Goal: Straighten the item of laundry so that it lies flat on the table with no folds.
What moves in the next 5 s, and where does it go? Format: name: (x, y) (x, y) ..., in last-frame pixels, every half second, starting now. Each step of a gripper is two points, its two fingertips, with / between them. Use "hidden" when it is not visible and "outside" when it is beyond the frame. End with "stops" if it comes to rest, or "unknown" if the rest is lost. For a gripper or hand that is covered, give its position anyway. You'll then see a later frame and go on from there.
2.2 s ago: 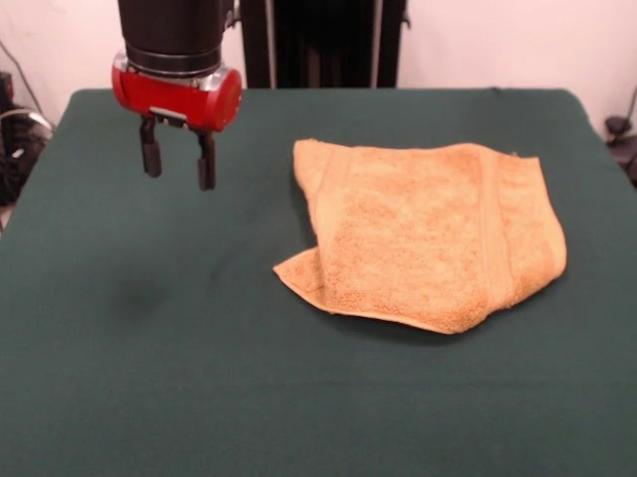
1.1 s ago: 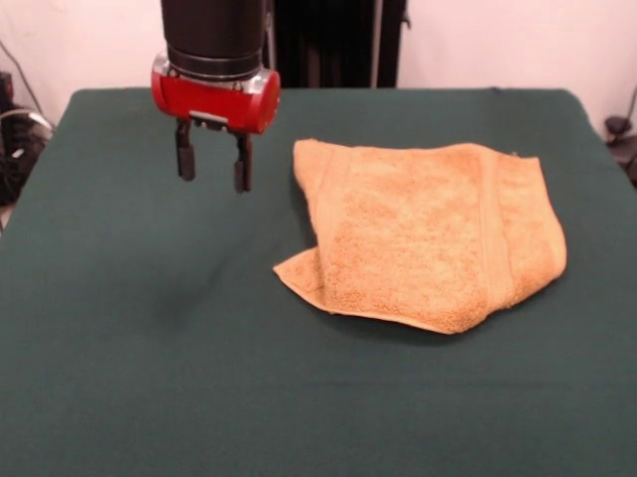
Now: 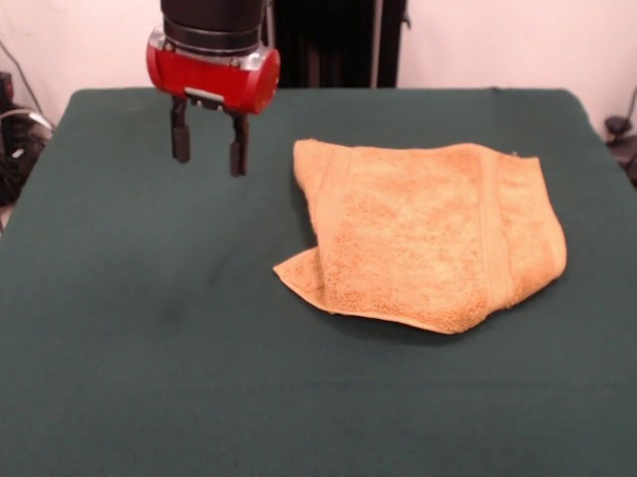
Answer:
gripper: (230, 173)/(189, 162) (234, 168)/(193, 156) (254, 170)/(214, 159) (268, 176)/(227, 166) (262, 175)/(221, 164) (241, 111)/(201, 99) (245, 50)/(205, 38) (232, 86)/(192, 73) (225, 130)/(187, 117) (250, 152)/(213, 139) (289, 164)/(251, 152)

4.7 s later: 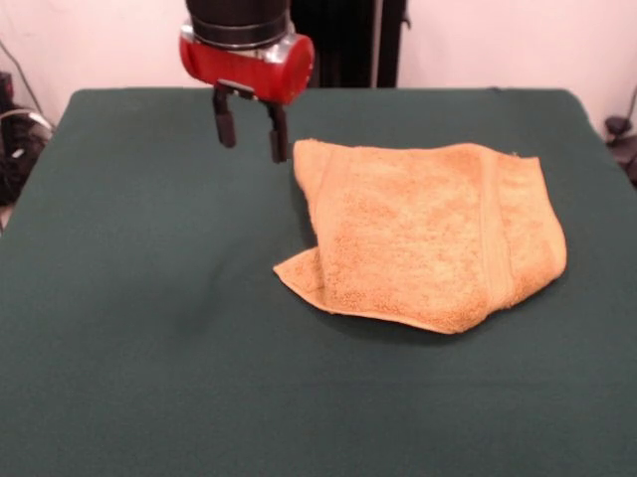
gripper: (270, 158)/(233, 146) (299, 166)/(261, 154) (309, 169)/(271, 157) (300, 180)/(262, 167) (293, 193)/(254, 181) (283, 200)/(243, 186) (280, 205)/(239, 191) (296, 219)/(256, 206) (313, 230)/(273, 217) (306, 231)/(267, 218) (305, 231)/(267, 218)

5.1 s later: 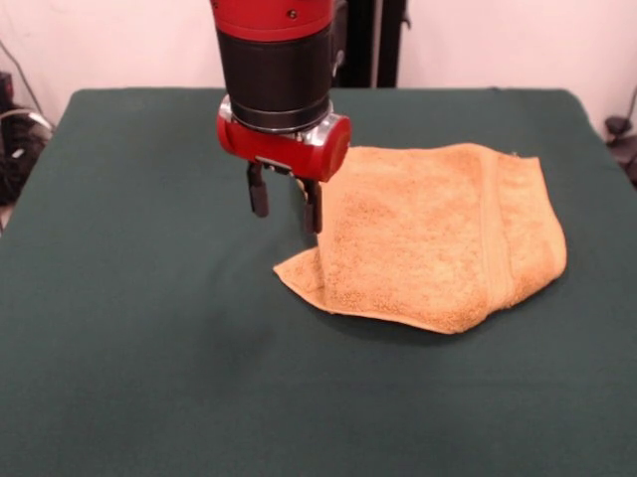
gripper: (305, 231)/(267, 218) (298, 232)/(260, 217) (299, 249)/(263, 234) (316, 255)/(281, 240) (309, 258)/(275, 242) (303, 269)/(270, 253) (306, 277)/(275, 261) (308, 278)/(277, 262) (307, 283)/(276, 266) stops

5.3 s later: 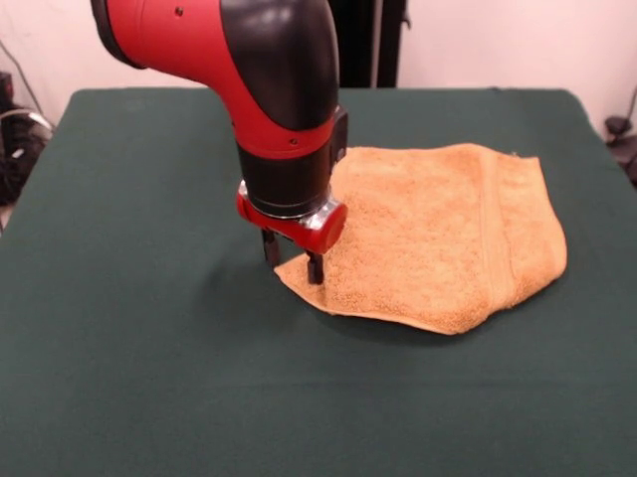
orange towel: (423, 233) (424, 233) (424, 233) (421, 232) (398, 231) (375, 229) (364, 229) (352, 230) (340, 230) (327, 233) (326, 236)
gripper: (307, 284)/(277, 267) (299, 280)/(292, 276) (296, 278)/(295, 278) (293, 276)/(293, 275) (256, 264)/(256, 264) (208, 250)/(208, 250) (192, 248)/(192, 248) (180, 249)/(180, 249) (167, 246)/(167, 246) (152, 254)/(152, 254) (158, 264)/(157, 264)

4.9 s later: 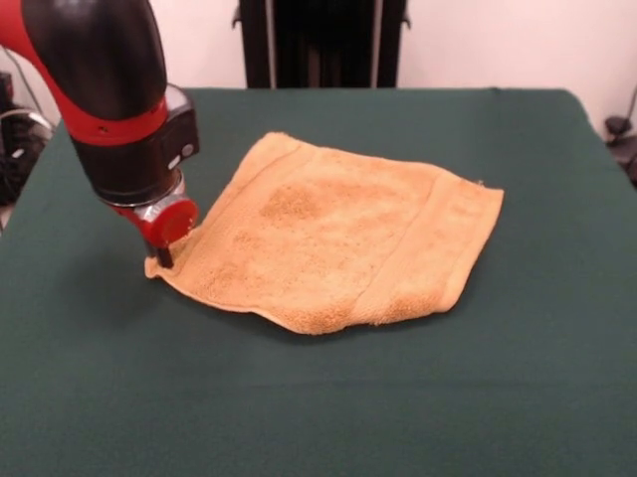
gripper: (158, 264)/(157, 264) (166, 264)/(166, 264) (174, 261)/(174, 261) (180, 254)/(180, 254) (175, 251)/(175, 251) (174, 251)/(174, 251) (174, 251)/(174, 251) (176, 254)/(167, 247) (184, 261)/(158, 241) (185, 260)/(159, 240) (191, 254)/(163, 233)

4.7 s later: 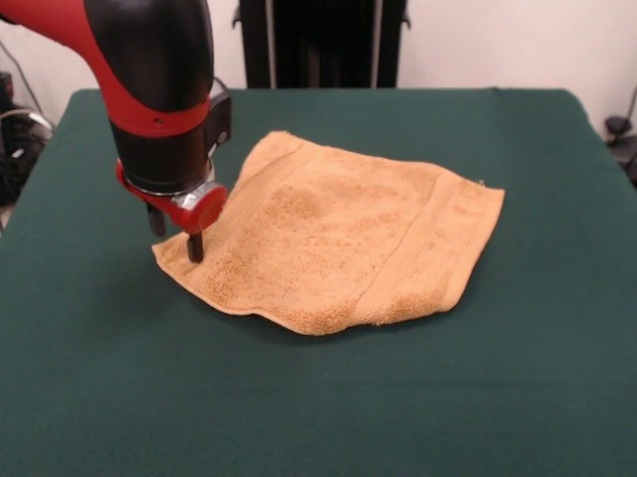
gripper: (187, 258)/(161, 238) (192, 249)/(164, 228) (193, 242)/(165, 221) (196, 235)/(169, 214) (199, 228)/(172, 207) (202, 226)/(176, 206) (201, 226)/(175, 206) (201, 226)/(175, 206) (201, 226)/(175, 206) (201, 226)/(175, 206) (195, 212)/(169, 192)

